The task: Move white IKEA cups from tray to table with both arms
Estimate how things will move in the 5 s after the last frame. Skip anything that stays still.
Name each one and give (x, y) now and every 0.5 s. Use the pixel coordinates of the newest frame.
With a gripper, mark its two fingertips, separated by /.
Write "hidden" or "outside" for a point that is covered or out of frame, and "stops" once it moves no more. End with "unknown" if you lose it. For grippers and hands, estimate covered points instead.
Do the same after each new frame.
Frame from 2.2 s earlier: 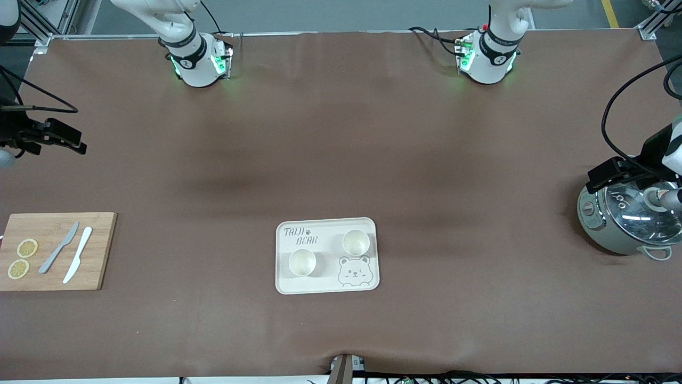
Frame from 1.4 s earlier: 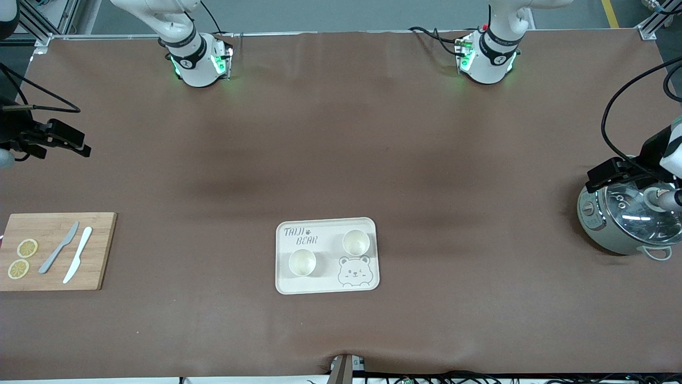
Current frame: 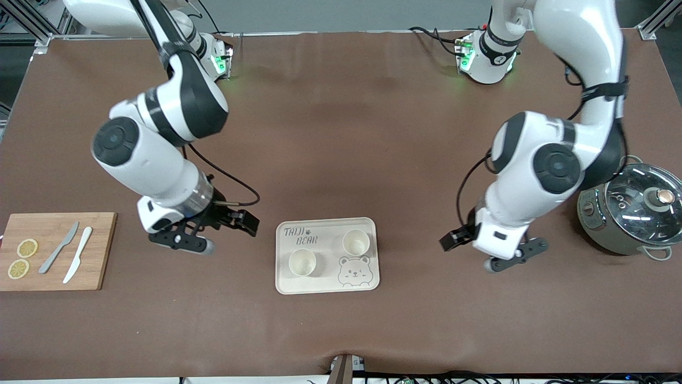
white cup: (303, 262) (303, 262) (303, 262) (303, 262) (303, 262) (303, 262) (300, 262) (297, 261) (295, 260) (252, 265) (204, 270)
white cup: (356, 242) (356, 242) (356, 242) (356, 242) (356, 242) (355, 245) (360, 251) (384, 261) (421, 272) (460, 275) (495, 280)
robot's left gripper: (446, 247)/(478, 234) (390, 253)/(418, 239) (366, 252)/(393, 238) (355, 253)/(381, 240) (351, 249)/(376, 238) (360, 246)/(366, 244) (364, 250)/(365, 249) (387, 255)/(387, 255) (429, 267)/(430, 266) (471, 271)/(472, 270) (510, 275)/(511, 275)
robot's right gripper: (222, 227)/(255, 233) (259, 245)/(290, 250) (266, 255)/(296, 259) (269, 257)/(298, 261) (273, 261)/(301, 265) (277, 261)/(304, 265) (287, 264)/(296, 265) (291, 265)/(292, 265) (290, 265)/(291, 265) (247, 265)/(249, 265) (192, 274)/(193, 274)

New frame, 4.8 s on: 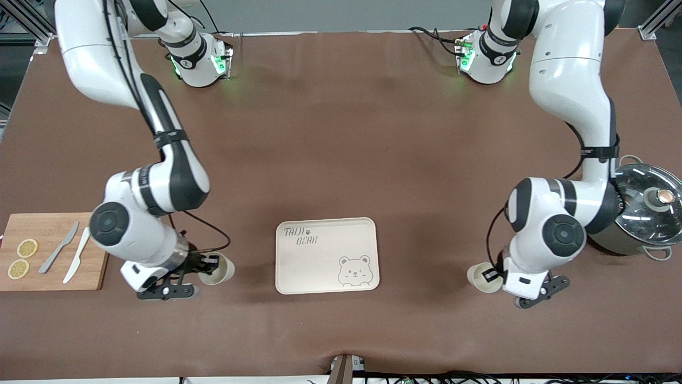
white cup: (217, 269) (182, 271) (184, 275) (189, 278) stops
white cup: (484, 277) (515, 285) (519, 289) stops
robot's left gripper: (495, 273)/(496, 273) (526, 281)/(527, 281) (529, 286)/(530, 285) (530, 286)/(537, 283) (523, 291)/(547, 277) (522, 294)/(548, 280) (538, 297)/(566, 283) (555, 271)/(589, 261) (572, 235)/(611, 230) (588, 205)/(630, 200) (599, 187)/(642, 181)
robot's right gripper: (208, 272)/(209, 271) (174, 276)/(175, 275) (176, 281)/(177, 281) (182, 284)/(183, 284) (185, 285)/(186, 285) (179, 287)/(191, 283) (167, 291)/(196, 282) (161, 286)/(190, 276) (123, 259)/(158, 247) (47, 199)/(89, 192) (24, 191)/(66, 186)

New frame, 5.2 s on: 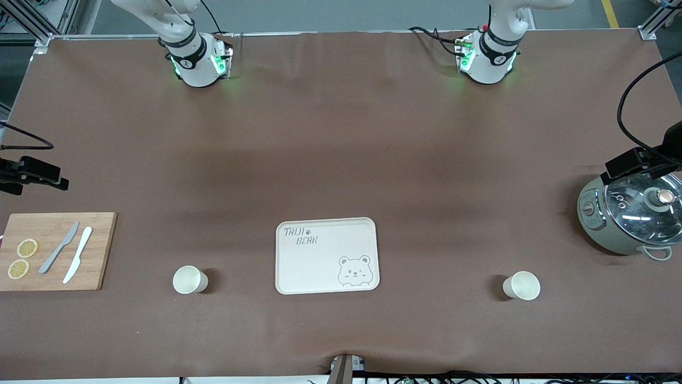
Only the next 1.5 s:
robot's left gripper: (605, 181)/(648, 175) (616, 173)/(661, 168) (623, 166)/(669, 161) (623, 166)/(669, 161)

